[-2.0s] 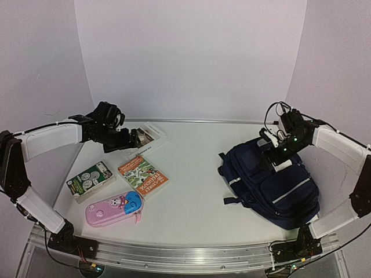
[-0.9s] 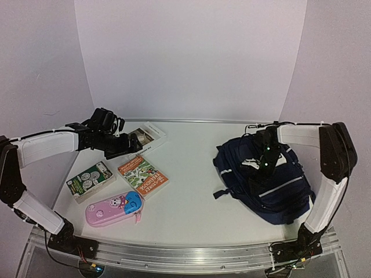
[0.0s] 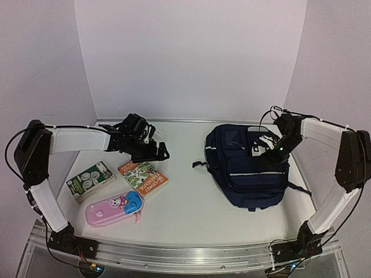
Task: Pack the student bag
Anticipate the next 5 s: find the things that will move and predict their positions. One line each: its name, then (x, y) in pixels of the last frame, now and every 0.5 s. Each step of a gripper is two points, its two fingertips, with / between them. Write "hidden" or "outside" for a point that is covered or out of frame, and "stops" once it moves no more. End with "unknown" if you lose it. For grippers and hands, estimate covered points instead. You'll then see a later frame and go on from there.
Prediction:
navy blue backpack: (247, 166) (242, 166) (237, 167) (235, 167) (230, 167) (226, 167) (227, 168) (229, 168) (238, 173) stops
left gripper: (169, 158)/(168, 152) (183, 162)/(181, 158) (192, 173)/(191, 168) (198, 181)/(198, 175) (193, 170)/(193, 166) (188, 164)/(188, 160) (189, 170)/(189, 166) (188, 172)/(188, 168) (192, 177)/(192, 173) (192, 183)/(191, 179) (190, 185)/(190, 179)
right gripper: (259, 164)/(264, 167) (239, 177)/(244, 180) (249, 166)/(253, 169) (264, 168)/(268, 172) (254, 182)/(258, 184) (248, 186)/(253, 189) (250, 185)/(254, 188) (250, 183)/(254, 185) (231, 170)/(236, 173) (211, 185)/(216, 188) (219, 170)/(223, 173)

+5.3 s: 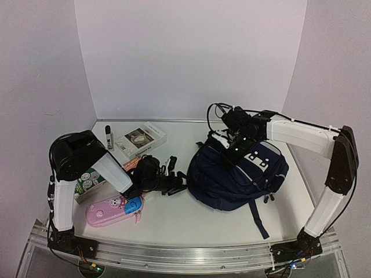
navy blue backpack: (237, 173) (236, 167) (235, 161) (233, 154) (231, 147) (234, 152) (237, 158) (238, 159) (237, 158) stops
left gripper: (189, 185)/(189, 180) (189, 181)/(189, 176) (190, 174)/(189, 170) (196, 173)/(193, 169) (203, 174)/(199, 170) (199, 166)/(197, 161) (195, 165)/(191, 158) (192, 170)/(189, 165) (194, 176)/(192, 174) (201, 179)/(200, 175) (207, 179)/(206, 173)
right gripper: (223, 163)/(226, 165) (227, 152)/(230, 155) (229, 140)/(233, 143) (240, 135)/(243, 139) (253, 133)/(256, 138) (253, 159)/(257, 164) (247, 175)/(253, 179) (239, 186)/(245, 190) (236, 183)/(241, 186) (235, 176)/(239, 178) (234, 173)/(237, 175)

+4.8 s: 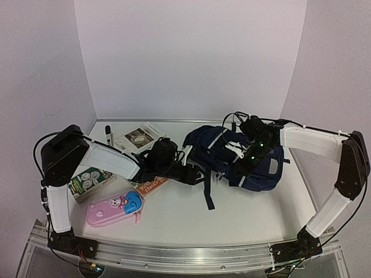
navy blue backpack: (235, 158) (234, 159) (233, 160) (233, 160) (233, 160) (233, 160) (234, 161) (237, 162) (238, 164) stops
left gripper: (205, 180)/(205, 173) (209, 179)/(208, 173) (213, 178)/(212, 174) (214, 177)/(213, 173) (215, 175)/(214, 172) (215, 175)/(214, 172) (207, 174)/(206, 171) (200, 174)/(199, 171) (204, 177)/(203, 174) (207, 181)/(206, 178) (207, 181)/(206, 178)
right gripper: (234, 173)/(238, 175) (232, 173)/(236, 175) (231, 172)/(234, 174) (230, 172)/(234, 174) (230, 172)/(234, 174) (230, 172)/(234, 174) (237, 173)/(241, 176) (248, 174)/(253, 178) (243, 173)/(250, 178) (224, 175)/(230, 179) (219, 179)/(224, 182)

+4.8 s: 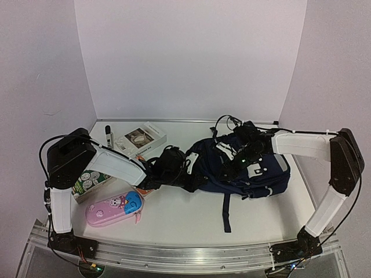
navy blue backpack: (239, 165) (239, 166) (239, 166) (236, 164) (227, 157) (225, 156) (225, 156) (227, 157) (229, 158) (230, 160) (230, 162)
left gripper: (208, 181)/(206, 178) (206, 181)/(205, 178) (204, 181)/(203, 178) (202, 180)/(201, 177) (200, 178)/(199, 175) (204, 180)/(202, 177) (205, 181)/(203, 178) (203, 178)/(202, 175) (204, 178)/(203, 175) (202, 177)/(201, 174) (196, 174)/(195, 171)
right gripper: (219, 177)/(224, 181) (218, 180)/(224, 184) (218, 183)/(223, 186) (226, 182)/(229, 184) (246, 176)/(248, 179) (226, 180)/(231, 182) (219, 177)/(222, 180) (234, 177)/(237, 179) (226, 179)/(230, 181) (222, 178)/(226, 181) (231, 175)/(235, 178)

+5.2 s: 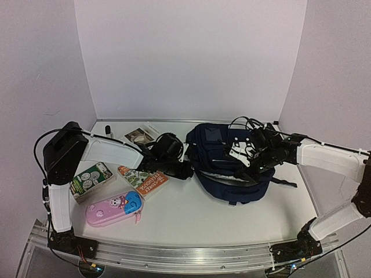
navy blue backpack: (231, 162) (232, 162) (237, 156) (238, 149) (239, 146) stops
white Afternoon tea book: (141, 140) (141, 140) (141, 140) (141, 140) (141, 140) (141, 140) (141, 140) (145, 138) (155, 135) (173, 132) (189, 132)
left gripper: (194, 173)/(193, 170) (193, 163)/(192, 160) (199, 145)/(198, 141) (178, 143)/(177, 137) (150, 142)/(150, 137) (121, 143)/(124, 137) (126, 148)/(127, 145) (127, 145)/(128, 142) (134, 137)/(135, 135) (149, 131)/(150, 128) (161, 129)/(162, 126)
right gripper: (234, 174)/(238, 177) (238, 173)/(241, 176) (229, 165)/(232, 168) (217, 154)/(221, 158) (215, 145)/(221, 150) (221, 138)/(227, 146) (221, 140)/(228, 148) (222, 140)/(229, 148) (225, 138)/(232, 145) (229, 135)/(235, 141) (231, 131)/(238, 136)

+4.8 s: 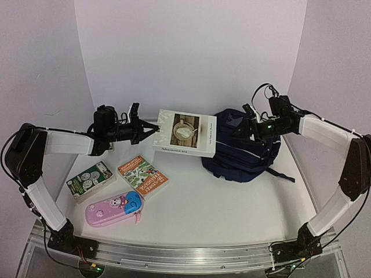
white Afternoon tea book: (185, 133) (194, 132) (201, 135) (205, 134) (207, 132) (205, 139) (203, 141) (198, 136) (180, 134) (170, 135) (169, 139)
left gripper: (158, 130)/(159, 127) (165, 128)/(166, 125) (172, 130)/(173, 127) (172, 133)/(175, 127) (168, 138)/(173, 129) (169, 147)/(176, 136) (169, 146)/(176, 138) (169, 144)/(174, 136) (155, 144)/(161, 136) (148, 145)/(153, 137) (147, 148)/(153, 140)
right gripper: (232, 133)/(239, 138) (230, 129)/(236, 135) (225, 129)/(231, 134) (226, 129)/(229, 132) (230, 127)/(233, 131) (227, 134)/(231, 137) (225, 135)/(230, 138) (236, 127)/(241, 133) (230, 149)/(235, 154) (227, 159)/(232, 163) (230, 149)/(233, 152)

